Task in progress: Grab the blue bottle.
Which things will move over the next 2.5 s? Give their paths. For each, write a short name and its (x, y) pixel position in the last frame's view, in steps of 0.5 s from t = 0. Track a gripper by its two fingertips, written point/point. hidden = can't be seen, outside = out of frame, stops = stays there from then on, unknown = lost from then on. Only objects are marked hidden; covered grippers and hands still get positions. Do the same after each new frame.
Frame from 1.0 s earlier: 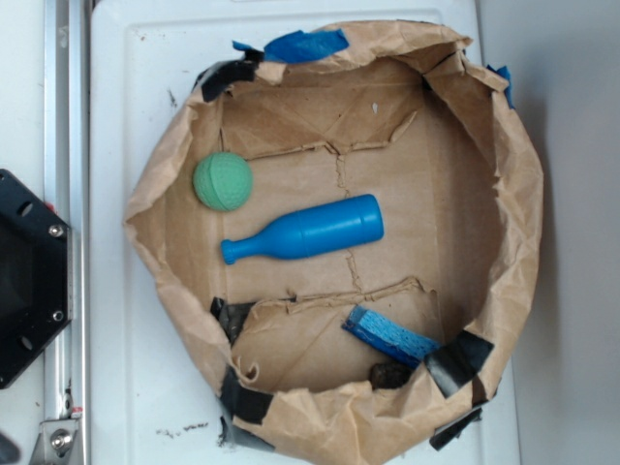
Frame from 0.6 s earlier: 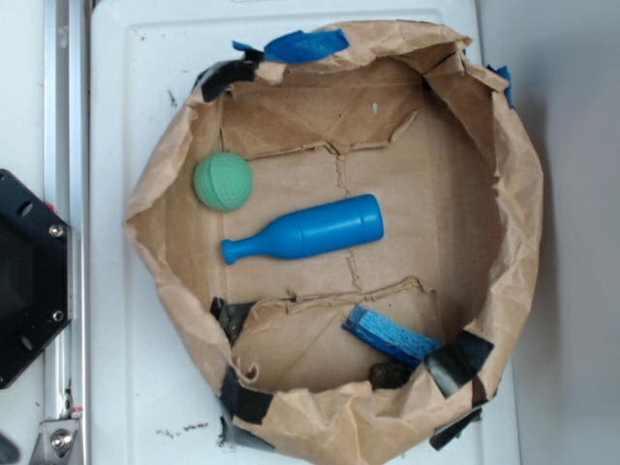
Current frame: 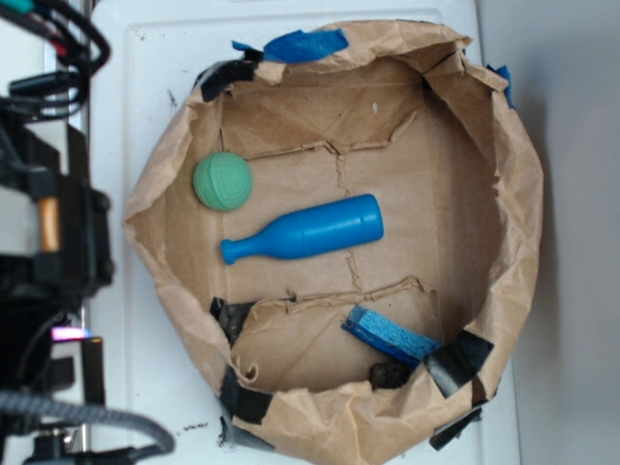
black robot gripper: (63, 186)/(63, 291) (96, 182)/(96, 287) (286, 174)/(283, 276) (326, 174)/(323, 266) (360, 176)/(351, 256) (360, 204)/(352, 264)

